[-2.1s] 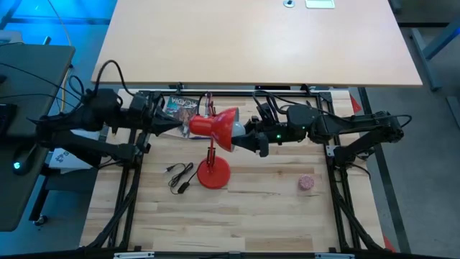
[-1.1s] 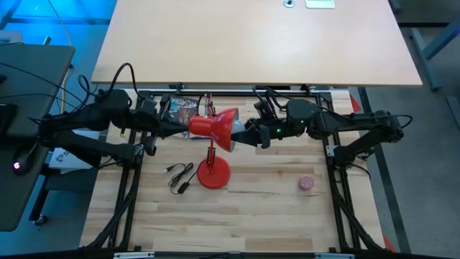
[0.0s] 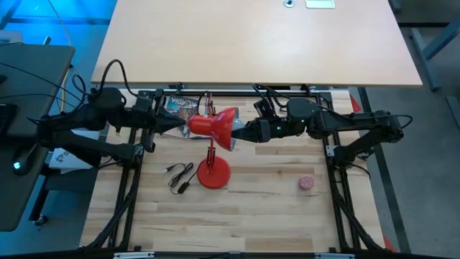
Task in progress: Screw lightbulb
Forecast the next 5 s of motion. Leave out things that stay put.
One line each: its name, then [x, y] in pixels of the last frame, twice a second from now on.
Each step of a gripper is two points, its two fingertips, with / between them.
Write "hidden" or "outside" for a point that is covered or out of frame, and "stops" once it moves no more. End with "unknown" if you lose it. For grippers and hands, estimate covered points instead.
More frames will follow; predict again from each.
robot's right gripper: [228, 134]/[228, 134] [228, 134]/[227, 133] [228, 134]/[228, 133] [228, 129]/[228, 133] [227, 127]/[228, 133] stops

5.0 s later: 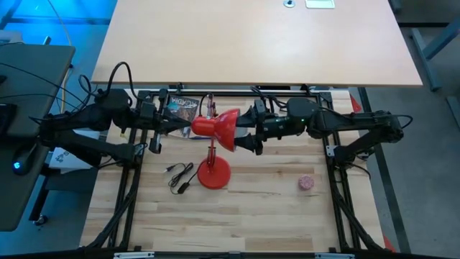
white light bulb: [234, 129] [236, 129] [249, 140] [313, 167] [308, 162] [302, 157] [298, 153] [298, 151] [298, 155] [298, 165] [294, 171]
robot's left gripper: [191, 124]/[191, 124] [190, 121]/[190, 121] [191, 119]/[191, 119] [190, 116]/[190, 116] [190, 116]/[190, 116] [176, 107]/[176, 107] [177, 109]/[177, 109] stops
robot's right gripper: [228, 124]/[229, 141] [247, 123]/[249, 137] [261, 128]/[260, 128] [273, 137]/[282, 132] [277, 139]/[286, 131] [299, 155]/[313, 147] [294, 152]/[310, 153] [295, 141]/[311, 143] [293, 145]/[309, 148] [293, 159]/[309, 162] [287, 167]/[302, 173]

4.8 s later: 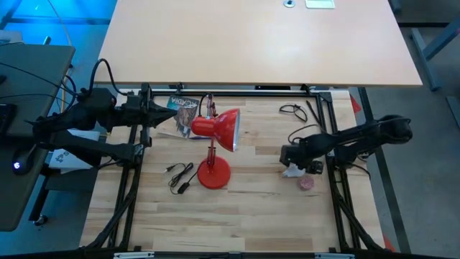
white light bulb: [294, 171] [294, 170] [295, 170] [294, 169] [295, 171] [295, 169] [294, 169] [293, 169] [291, 169] [290, 169] [285, 161]
robot's left gripper: [177, 112]/[177, 112] [177, 112]/[177, 112] [177, 112]/[177, 112] [177, 111]/[177, 111] [177, 107]/[177, 107] [177, 107]/[177, 107] [177, 107]/[177, 107] [177, 107]/[177, 107] [177, 108]/[177, 108] [177, 108]/[177, 108] [172, 104]/[172, 104]
robot's right gripper: [288, 167]/[304, 172] [290, 166]/[301, 170] [295, 161]/[303, 158] [286, 160]/[291, 153] [292, 165]/[293, 152] [299, 174]/[303, 158] [297, 175]/[299, 157] [296, 175]/[296, 158] [297, 174]/[294, 157] [297, 173]/[295, 160] [294, 168]/[293, 157]

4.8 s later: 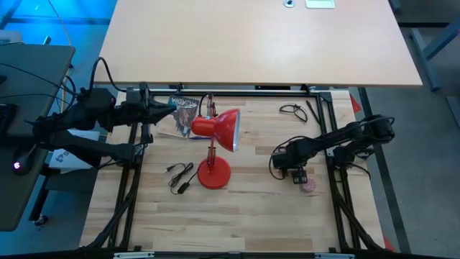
white light bulb: [290, 168] [279, 152] [264, 181] [252, 212] [243, 228] [238, 223] [235, 218] [231, 212] stops
robot's left gripper: [177, 108]/[177, 108] [160, 96]/[160, 96] [165, 162]/[165, 162] [178, 229]/[178, 229] [202, 240]/[200, 245] [218, 211]/[209, 229] [225, 205]/[218, 221] [231, 209]/[223, 223] [230, 210]/[225, 220] [231, 212]/[226, 221] [233, 214]/[227, 223]
robot's right gripper: [298, 172]/[296, 160] [282, 159]/[284, 147] [268, 192]/[269, 178] [257, 223]/[256, 208] [249, 241]/[247, 226] [245, 237]/[245, 223] [240, 229]/[239, 215] stops

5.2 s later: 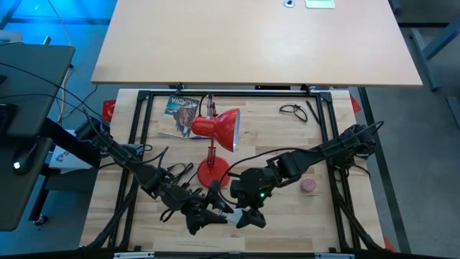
white light bulb: [232, 215] [232, 215] [231, 213] [230, 210] [230, 208] stops
robot's left gripper: [233, 214]/[227, 223] [231, 216]/[229, 221] [230, 214]/[228, 219] [232, 210]/[230, 213] [225, 203]/[225, 205] [222, 199]/[217, 209] [229, 202]/[222, 215] [234, 204]/[227, 217] [234, 206]/[228, 216] [233, 208]/[229, 214] [231, 207]/[228, 212]
robot's right gripper: [238, 226]/[236, 214] [238, 226]/[236, 214] [239, 227]/[238, 216] [236, 221]/[237, 210] [238, 219]/[239, 207] [238, 219]/[238, 207] [238, 219]/[238, 207] [237, 219]/[237, 207] stops

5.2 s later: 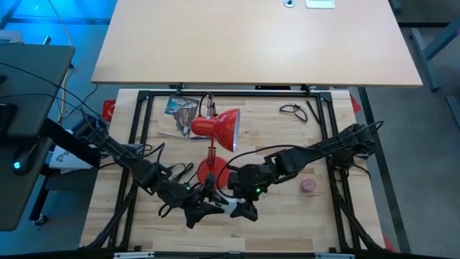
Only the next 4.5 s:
robot's left gripper: [228, 204]/[224, 211] [228, 202]/[223, 211] [227, 204]/[222, 213] [226, 209]/[221, 218] [227, 208]/[222, 215] [227, 208]/[223, 214] [226, 209]/[223, 214] [226, 209]/[223, 213] [225, 209]/[225, 211] [216, 205]/[214, 208]

